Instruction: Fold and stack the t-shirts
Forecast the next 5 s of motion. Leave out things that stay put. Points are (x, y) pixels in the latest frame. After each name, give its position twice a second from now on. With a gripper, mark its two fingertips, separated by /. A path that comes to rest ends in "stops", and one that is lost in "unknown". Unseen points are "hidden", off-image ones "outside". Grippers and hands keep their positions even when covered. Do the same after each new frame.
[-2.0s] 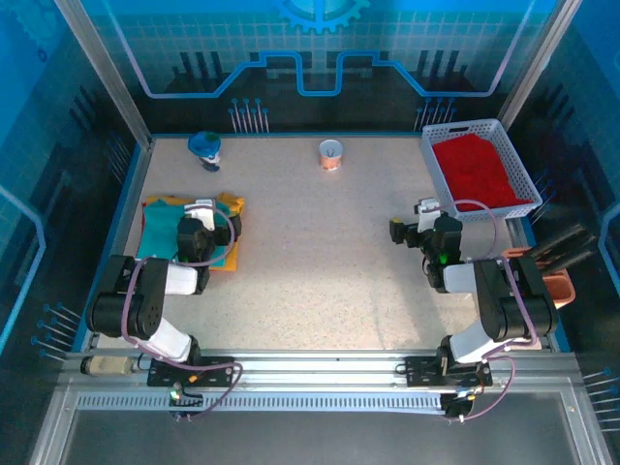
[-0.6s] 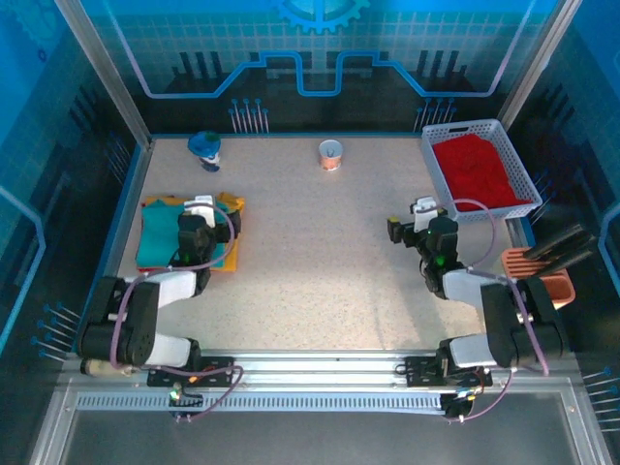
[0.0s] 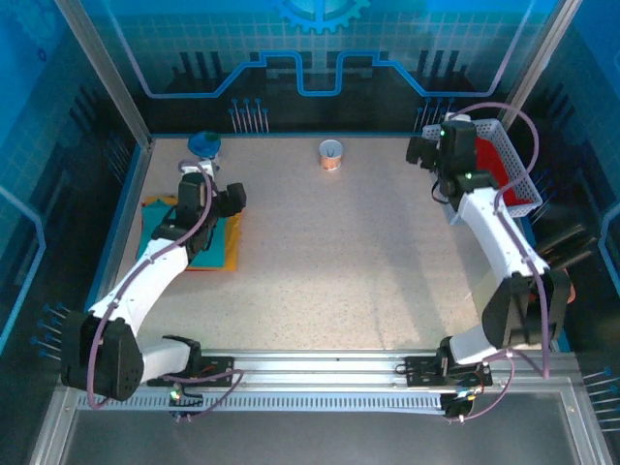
red t-shirt: (475, 174) (475, 174) (475, 174) (473, 175) (471, 177) (469, 178) (468, 172) (429, 193) (382, 246) stops
robot's left gripper: (208, 194)/(236, 189) (215, 231)/(242, 225) (221, 243)/(248, 237) (226, 249)/(252, 243) (226, 249)/(253, 243) (227, 252)/(254, 246) (234, 254)/(262, 248) (238, 245)/(265, 238) (240, 246)/(265, 239) (288, 277)/(310, 276) (326, 282)/(334, 282)
robot's right gripper: (419, 145)/(455, 153) (443, 147)/(472, 164) (453, 172)/(479, 188) (452, 182)/(472, 196) (459, 191)/(460, 191) (462, 171)/(463, 171) (445, 154)/(446, 154) (377, 202)/(378, 202) (326, 247)/(361, 236) (368, 238)/(404, 242) (385, 246)/(418, 256)

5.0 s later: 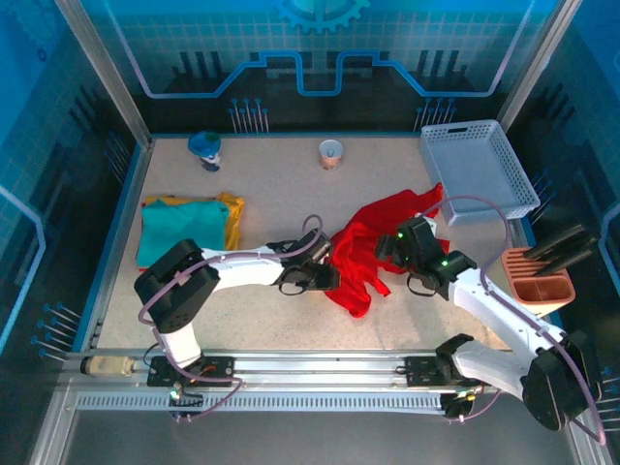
red t-shirt: (377, 246) (341, 240) (322, 244) (321, 244) (321, 244) (321, 244) (339, 241) stops
robot's left gripper: (324, 283)/(334, 283) (287, 237)/(287, 237) (270, 221)/(293, 223) (287, 227)/(307, 231) (289, 212)/(289, 212) (286, 214)/(297, 217) (287, 191)/(288, 191) (274, 186)/(274, 186) (253, 175)/(269, 176) (258, 249)/(279, 249) (269, 257)/(285, 256)
robot's right gripper: (385, 246)/(418, 256) (387, 249)/(420, 261) (388, 250)/(421, 261) (409, 241)/(439, 256) (373, 248)/(397, 257) (355, 251)/(356, 251) (384, 272)/(385, 272) (416, 280)/(416, 281) (420, 284)/(422, 284) (403, 270)/(434, 282) (399, 275)/(421, 283)

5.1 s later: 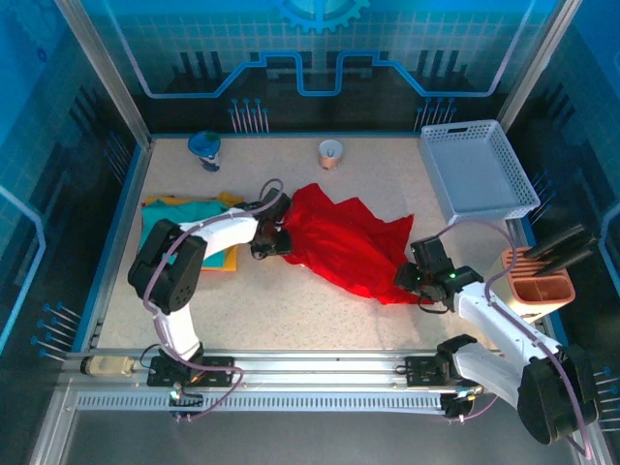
red t-shirt: (342, 243) (346, 240) (344, 238) (341, 237) (340, 236) (327, 230) (321, 231) (315, 233) (313, 235) (314, 231) (320, 220)
robot's left gripper: (274, 252)/(285, 251) (271, 214)/(271, 214) (267, 200)/(282, 199) (306, 281)/(326, 285) (349, 290)/(371, 297) (332, 283)/(333, 283) (273, 279)/(293, 288) (299, 316)/(320, 317) (303, 309)/(303, 309) (263, 285)/(263, 285) (227, 213)/(227, 213)
robot's right gripper: (401, 277)/(416, 283) (412, 273)/(413, 273) (379, 275)/(380, 275) (361, 242)/(390, 252) (394, 239)/(423, 254) (401, 250)/(424, 263) (381, 257)/(401, 265) (374, 262)/(393, 268) (368, 264)/(386, 269) (373, 258)/(374, 259) (422, 232)/(423, 232)

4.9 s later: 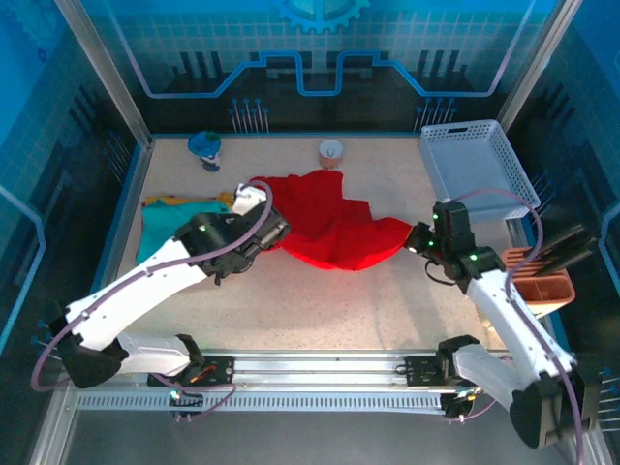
red t-shirt: (319, 221) (329, 215) (338, 234) (333, 232) (332, 232) (332, 232) (332, 230) stops
robot's left gripper: (233, 224)/(233, 224) (203, 156)/(204, 157) (244, 157)/(244, 157) (258, 146)/(268, 152) (225, 231)/(249, 235) (235, 279)/(262, 278) (252, 265)/(255, 265) (246, 228)/(246, 228) (245, 210)/(263, 208) (257, 259)/(274, 255) (278, 239)/(279, 238)
robot's right gripper: (413, 235)/(414, 235) (467, 212)/(467, 212) (444, 207)/(444, 207) (415, 176)/(426, 182) (403, 226)/(431, 241) (402, 267)/(426, 282) (413, 269)/(415, 270) (433, 228)/(434, 228) (406, 206)/(432, 221) (398, 243)/(425, 257) (397, 251)/(422, 266)

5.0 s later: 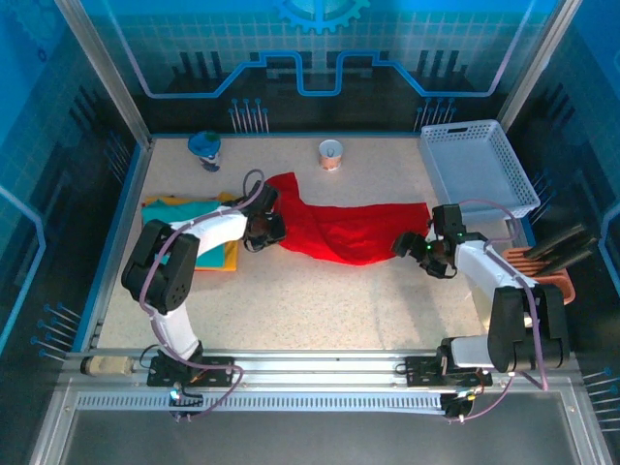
red t-shirt: (334, 226) (333, 228) (317, 250) (316, 253) (316, 255) (316, 255) (316, 254) (312, 244) (318, 241) stops
robot's left gripper: (278, 239)/(279, 238) (272, 235)/(273, 235) (260, 299)/(260, 299) (256, 280)/(271, 277) (254, 295)/(269, 292) (251, 309)/(268, 304) (260, 291)/(264, 289) (260, 279)/(263, 278) stops
robot's right gripper: (397, 251)/(422, 266) (398, 251)/(422, 265) (400, 253)/(421, 266) (400, 227)/(424, 237) (402, 225)/(424, 233) (390, 268)/(408, 276) (392, 266)/(393, 266) (381, 218)/(382, 218) (359, 213)/(383, 218) (380, 221)/(394, 225) (369, 196)/(381, 200)

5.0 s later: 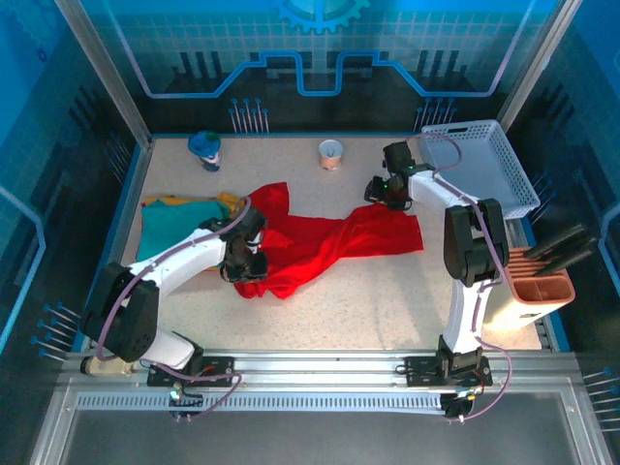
red t-shirt: (318, 241) (318, 241) (318, 241) (318, 241) (318, 241) (318, 241) (317, 246) (321, 251) (321, 248) (322, 235) (322, 222)
robot's left gripper: (258, 279)/(261, 279) (257, 281)/(260, 280) (257, 281)/(260, 280) (257, 281)/(260, 280) (257, 281)/(260, 280) (256, 281)/(261, 280) (248, 281)/(264, 278) (251, 314)/(263, 311) (256, 309)/(269, 306) (263, 298)/(264, 298) (248, 228)/(248, 228)
robot's right gripper: (370, 198)/(381, 202) (387, 219)/(393, 221) (389, 219)/(395, 221) (386, 219)/(392, 221) (385, 219)/(390, 221) (394, 217)/(394, 217) (436, 242)/(437, 242) (432, 246)/(432, 247) (430, 246)/(430, 246) (432, 248)/(433, 248) (440, 216)/(440, 216)

